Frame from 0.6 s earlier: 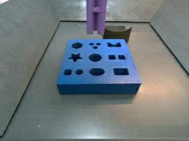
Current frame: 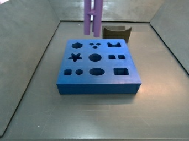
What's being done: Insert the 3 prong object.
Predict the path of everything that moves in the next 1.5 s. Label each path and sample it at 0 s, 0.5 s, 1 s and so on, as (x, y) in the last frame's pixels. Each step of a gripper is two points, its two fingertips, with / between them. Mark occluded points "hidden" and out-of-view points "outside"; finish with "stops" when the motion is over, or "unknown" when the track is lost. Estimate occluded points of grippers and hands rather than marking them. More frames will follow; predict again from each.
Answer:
purple three-prong peg: (93, 9) (91, 12) (89, 15) (92, 20)
robot gripper: outside outside (99, 4)/(84, 0) (100, 13)/(87, 9)

